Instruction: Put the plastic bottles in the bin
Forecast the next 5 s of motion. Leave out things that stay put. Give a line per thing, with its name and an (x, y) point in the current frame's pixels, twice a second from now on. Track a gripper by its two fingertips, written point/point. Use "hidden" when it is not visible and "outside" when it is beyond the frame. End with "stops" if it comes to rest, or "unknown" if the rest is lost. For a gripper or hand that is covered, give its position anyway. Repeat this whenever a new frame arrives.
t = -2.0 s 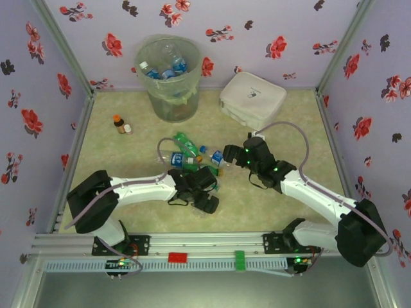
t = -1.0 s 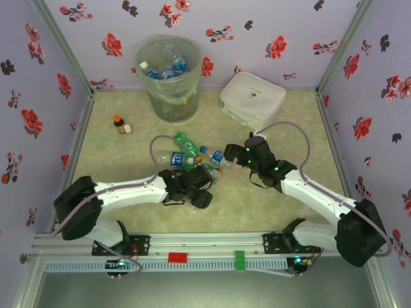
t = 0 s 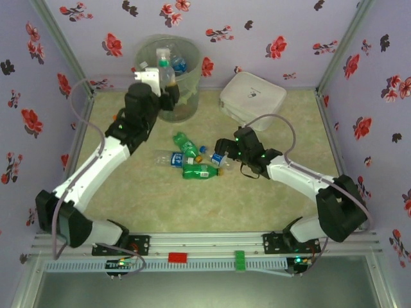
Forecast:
clear bottle with pale label: (167, 80) (164, 35) (164, 57) (163, 68) (162, 71) stops
blue-capped water bottle: (216, 158) (216, 158) (216, 158) (216, 158) (216, 158) (217, 157) (220, 153) (216, 148) (209, 142) (201, 137) (200, 135)
robot's left gripper: (157, 84)/(171, 83) (155, 41)/(168, 40) (149, 58)/(167, 57) (139, 60)/(164, 57) (144, 107)/(163, 100) (165, 138)/(180, 129) (171, 133)/(185, 124) (181, 130)/(195, 121) (191, 128)/(204, 120) (193, 127)/(202, 120) (194, 126)/(201, 121)
robot's right gripper: (220, 142)/(240, 148) (219, 140)/(239, 145) (222, 140)/(242, 145) (221, 145)/(244, 144) (213, 153)/(232, 144) (216, 161)/(231, 154) (220, 160)/(230, 155) (212, 146)/(223, 142) (201, 141)/(210, 139) (196, 144)/(204, 141) (194, 143)/(203, 141)

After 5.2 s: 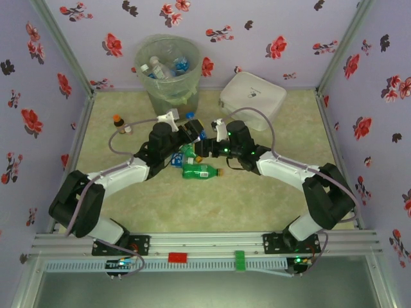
blue-capped water bottle: (200, 135) (182, 126) (173, 78) (176, 66) (181, 65) (182, 70) stops
white-capped bottle with blue label: (173, 159) (173, 159) (173, 159) (173, 159) (173, 159) (173, 159) (173, 159) (173, 159) (172, 162) (170, 165) (168, 168)
robot's left gripper: (194, 126)/(201, 121) (176, 118)/(184, 113) (163, 65)/(174, 62) (174, 32)/(185, 30) (170, 50)/(189, 46) (163, 55)/(183, 50) (151, 99)/(170, 92) (150, 148)/(166, 136) (153, 146)/(166, 133) (156, 144)/(169, 130) (159, 132)/(172, 118)
robot's right gripper: (193, 144)/(203, 141) (189, 142)/(204, 138) (207, 134)/(225, 133) (216, 137)/(235, 136) (221, 139)/(241, 138) (219, 142)/(238, 143) (209, 144)/(228, 144) (196, 147)/(215, 143) (183, 147)/(200, 140) (183, 148)/(196, 143) (185, 146)/(195, 142)

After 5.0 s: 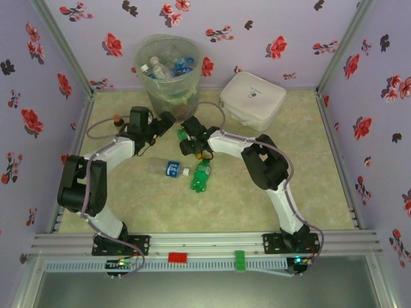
green soda bottle: (189, 142) (200, 147) (209, 144) (209, 143) (206, 142) (191, 124) (171, 55) (174, 59) (176, 63) stops
white-capped bottle with blue label: (168, 168) (169, 163) (171, 157) (171, 154) (171, 152) stops
robot's left gripper: (159, 132)/(172, 118) (166, 126)/(179, 112) (178, 136)/(191, 125) (196, 136)/(208, 126) (199, 133)/(205, 129) (184, 113)/(191, 109) (161, 41)/(170, 37) (166, 44)/(175, 40) (157, 58)/(176, 48) (145, 99)/(162, 89) (152, 136)/(166, 125)
robot's right gripper: (185, 146)/(195, 142) (195, 152)/(206, 147) (204, 146)/(215, 142) (199, 147)/(210, 143) (197, 146)/(207, 142) (200, 150)/(218, 144) (210, 157)/(230, 154) (213, 158)/(233, 156) (214, 163)/(235, 160) (204, 168)/(223, 162) (195, 176)/(211, 169)

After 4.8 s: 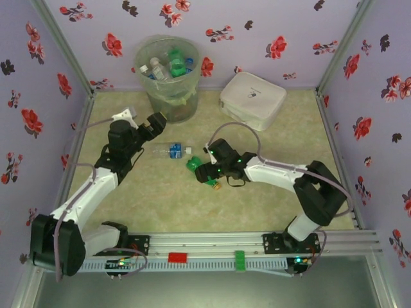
green soda bottle: (203, 173) (203, 173) (202, 171) (195, 163) (193, 162) (188, 159) (179, 145) (165, 114) (150, 82) (152, 63) (157, 61)
robot's left gripper: (146, 124)/(160, 113) (156, 150)/(169, 138) (157, 147)/(170, 135) (174, 151)/(187, 140) (176, 150)/(189, 140) (177, 145)/(186, 134) (172, 143)/(180, 135) (163, 137)/(171, 129) (134, 82)/(142, 74) (139, 26)/(148, 18) (146, 47)/(161, 34)
robot's right gripper: (198, 171)/(216, 164) (197, 177)/(208, 171) (199, 175)/(206, 171) (189, 169)/(197, 165) (186, 167)/(194, 164) (179, 163)/(186, 160) (173, 161)/(180, 158) (165, 159)/(179, 152) (181, 156)/(199, 148) (194, 158)/(214, 150) (199, 157)/(220, 148)

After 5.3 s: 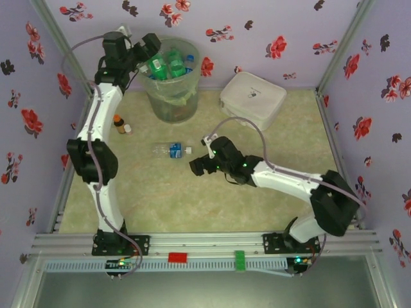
white-capped bottle with blue label: (171, 151) (171, 151) (169, 150) (167, 149) (167, 146) (171, 147) (175, 144) (172, 145) (171, 140) (168, 120) (168, 73)
robot's left gripper: (138, 50)/(154, 37) (120, 90)/(137, 77) (125, 135)/(139, 121) (128, 147)/(140, 132) (131, 155)/(141, 138) (146, 151)/(153, 135) (162, 150)/(171, 135) (165, 143)/(172, 132) (167, 137)/(171, 132) (160, 114)/(165, 110) (160, 64)/(167, 61)
robot's right gripper: (193, 159)/(213, 149) (172, 157)/(189, 145) (167, 154)/(182, 140) (170, 157)/(181, 146) (170, 154)/(178, 147) (173, 158)/(183, 153) (173, 154)/(182, 151) (171, 157)/(179, 154) (170, 156)/(181, 152) (186, 144)/(204, 139) (214, 143)/(236, 139)

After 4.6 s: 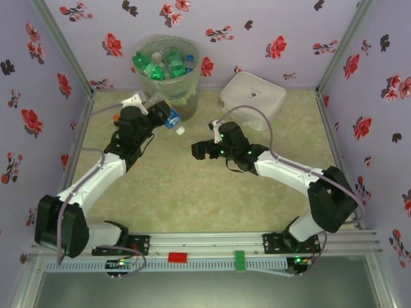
white-capped bottle with blue label: (167, 114) (168, 62) (180, 47) (180, 52) (179, 64) (180, 68) (206, 72) (205, 124) (199, 176) stops
robot's left gripper: (159, 105)/(165, 101) (162, 52)/(169, 49) (177, 35)/(184, 33) (175, 45)/(187, 43) (159, 49)/(182, 46) (159, 49)/(181, 44) (168, 68)/(189, 62) (159, 74)/(181, 69) (148, 88)/(171, 83) (136, 120)/(157, 112) (134, 133)/(153, 123)
robot's right gripper: (194, 144)/(213, 139) (215, 143)/(238, 139) (218, 144)/(240, 140) (218, 143)/(241, 140) (217, 144)/(240, 140) (217, 144)/(240, 140) (217, 140)/(241, 135) (222, 140)/(245, 136) (211, 141)/(232, 141) (189, 168)/(210, 162) (191, 179)/(205, 174)

